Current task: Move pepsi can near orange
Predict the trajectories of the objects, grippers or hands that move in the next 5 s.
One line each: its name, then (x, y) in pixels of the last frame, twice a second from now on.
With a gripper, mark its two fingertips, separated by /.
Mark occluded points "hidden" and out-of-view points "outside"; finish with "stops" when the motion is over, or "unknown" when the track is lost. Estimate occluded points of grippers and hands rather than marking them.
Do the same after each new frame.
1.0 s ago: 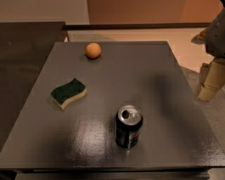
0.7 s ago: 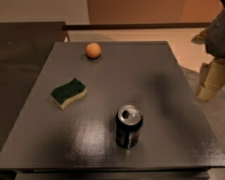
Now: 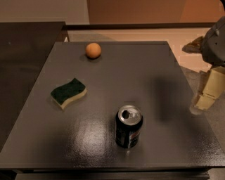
dark Pepsi can: (129, 127) (129, 127) (129, 127) (129, 127) (128, 127) (128, 124) (127, 117) (121, 99) (112, 80) (105, 67) (101, 58)
robot gripper with beige fingers: (183, 49)/(193, 112) (167, 61)/(184, 126) (140, 80)/(164, 152) (123, 87)/(150, 162) (116, 99)/(134, 154) (113, 107)/(122, 140) (113, 102)/(119, 129) (108, 84)/(111, 107) (102, 65)/(102, 85) (95, 54)/(93, 69) (91, 46)/(88, 58)

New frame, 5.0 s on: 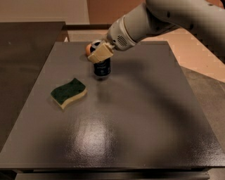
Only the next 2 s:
dark Pepsi can: (101, 58) (102, 55) (107, 52) (108, 49) (109, 49)
robot gripper with beige fingers: (91, 46)/(88, 58) (94, 43)/(91, 54) (99, 40)/(96, 49) (101, 38)/(98, 47) (102, 37)/(99, 46)

